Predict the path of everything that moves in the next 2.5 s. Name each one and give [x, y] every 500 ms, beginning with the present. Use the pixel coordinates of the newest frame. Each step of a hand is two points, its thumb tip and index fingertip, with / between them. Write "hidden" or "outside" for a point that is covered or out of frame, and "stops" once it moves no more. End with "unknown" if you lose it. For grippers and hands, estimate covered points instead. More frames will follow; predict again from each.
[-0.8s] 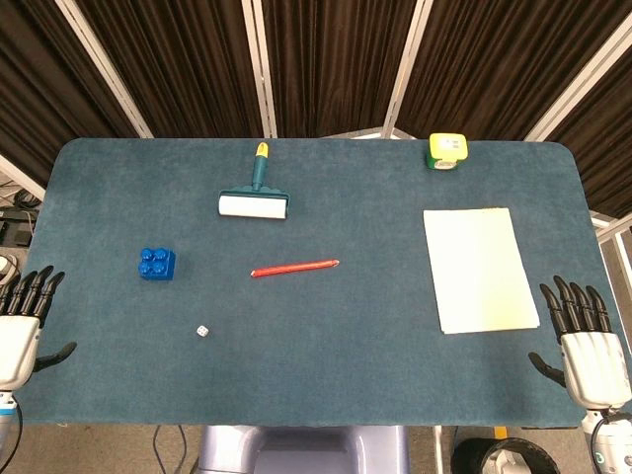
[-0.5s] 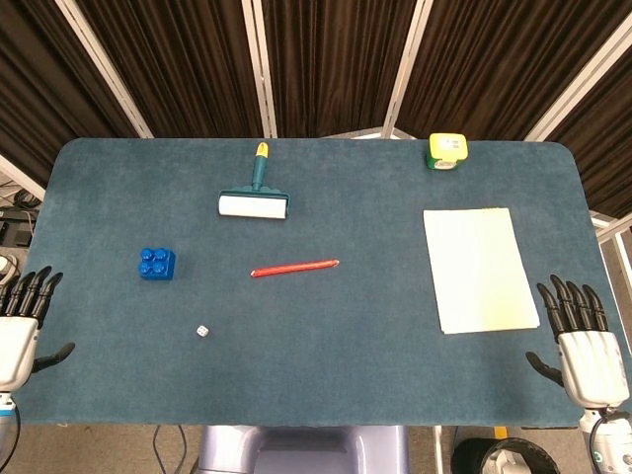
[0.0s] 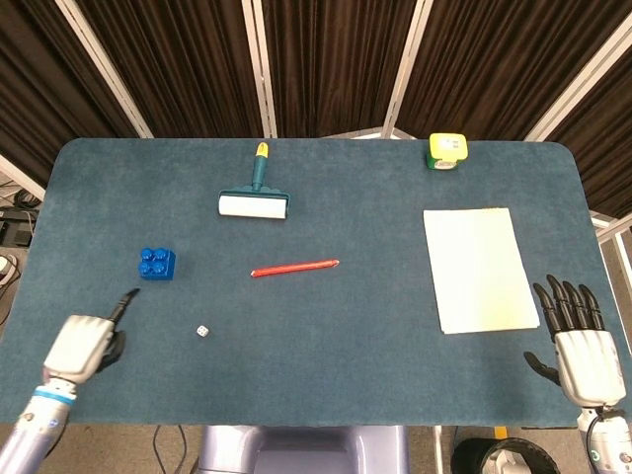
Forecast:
left robot hand: [122, 333]/[137, 289] [184, 364]/[205, 329] [181, 367]/[203, 331] [180, 369]/[200, 333] [170, 374]/[191, 338] [137, 362]/[140, 298]

